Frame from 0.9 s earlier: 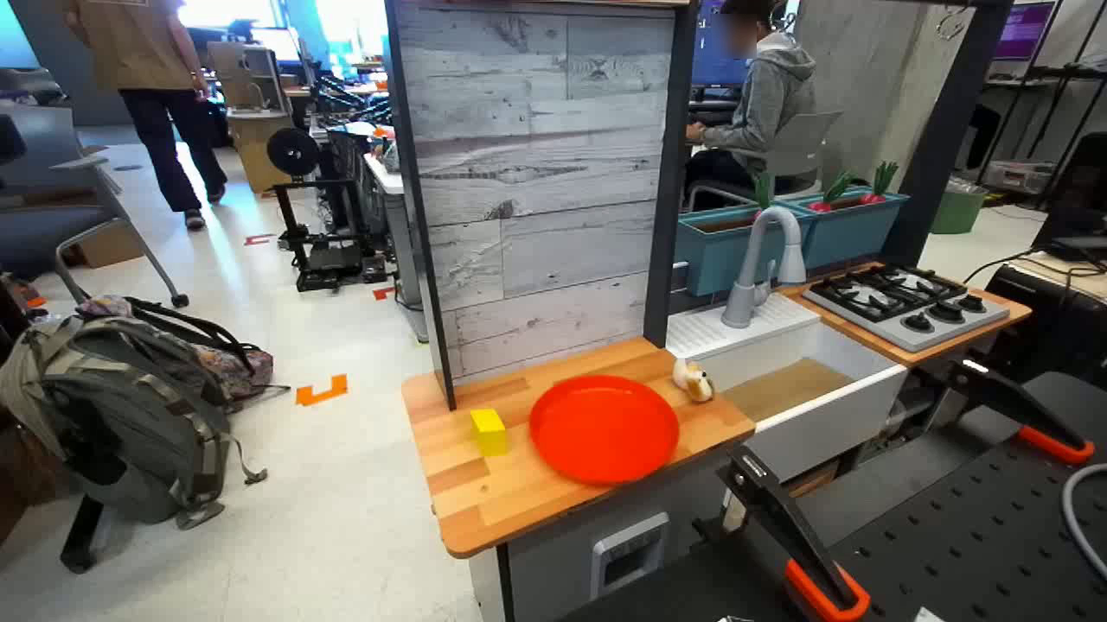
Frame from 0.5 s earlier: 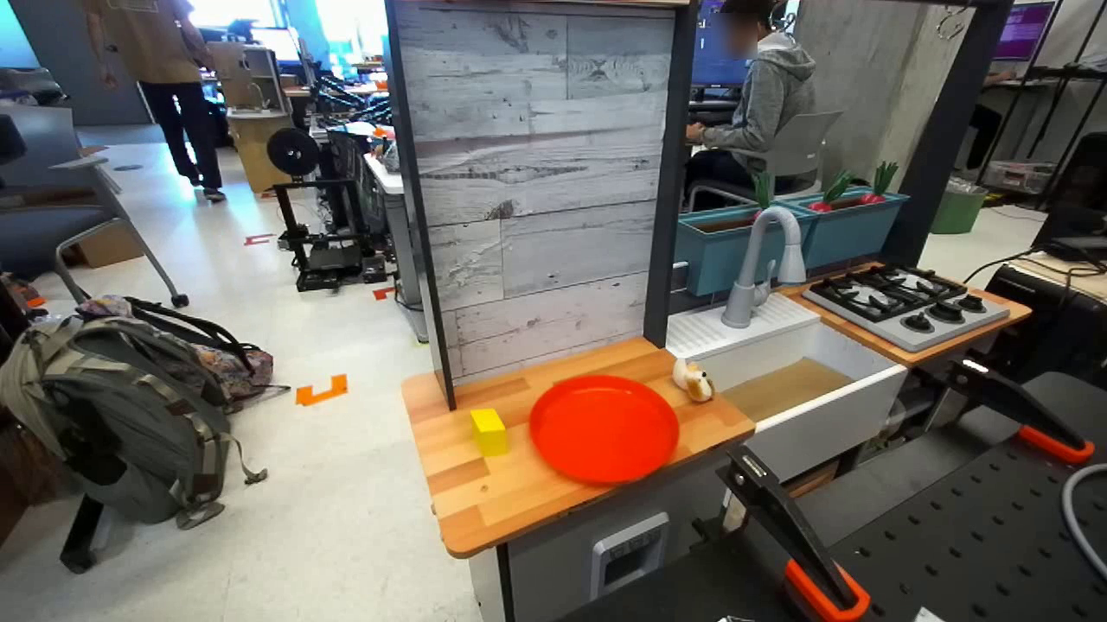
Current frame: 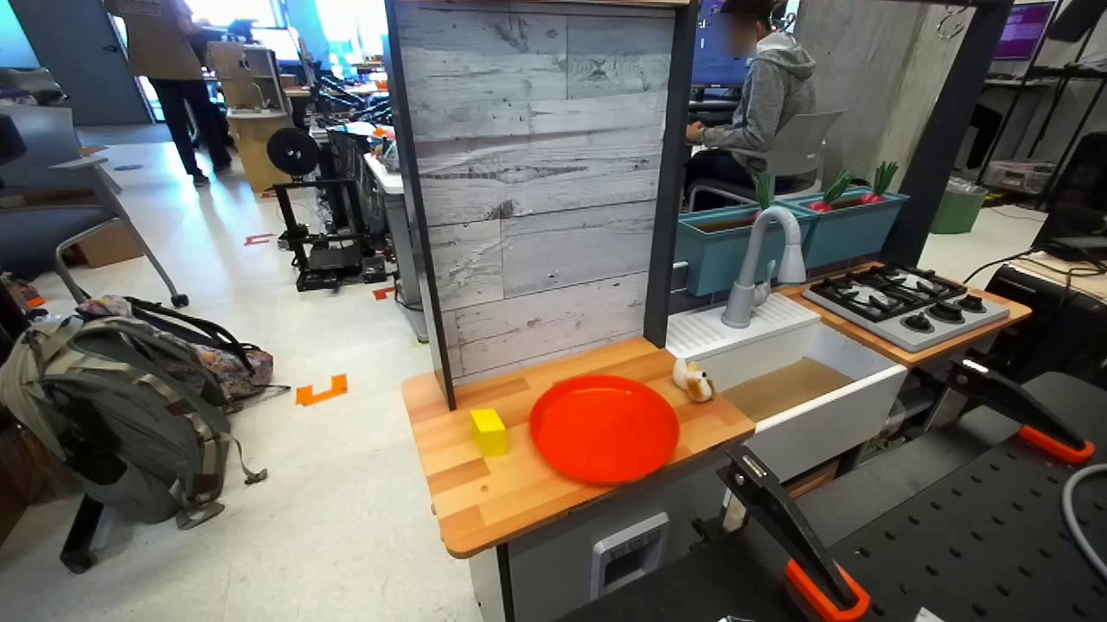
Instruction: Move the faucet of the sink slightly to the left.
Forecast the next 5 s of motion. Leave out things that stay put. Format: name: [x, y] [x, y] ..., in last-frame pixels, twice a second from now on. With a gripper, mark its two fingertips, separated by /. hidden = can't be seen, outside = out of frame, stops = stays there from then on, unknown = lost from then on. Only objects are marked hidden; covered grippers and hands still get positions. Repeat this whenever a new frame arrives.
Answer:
gray toy faucet: [763, 263] [763, 263] [763, 263] [763, 263] [763, 263] [763, 263] [759, 264] [753, 267] [745, 266] stops
gripper: [1059, 39]/outside [949, 132]/[881, 114] [895, 215]/[835, 206] [843, 239]/[790, 234] [821, 247]/[776, 244] [800, 253]/[784, 252] [792, 256]/[776, 253] [771, 258]/[755, 252] [750, 255]/[734, 247] [733, 246]/[709, 230] [711, 229]/[668, 189]

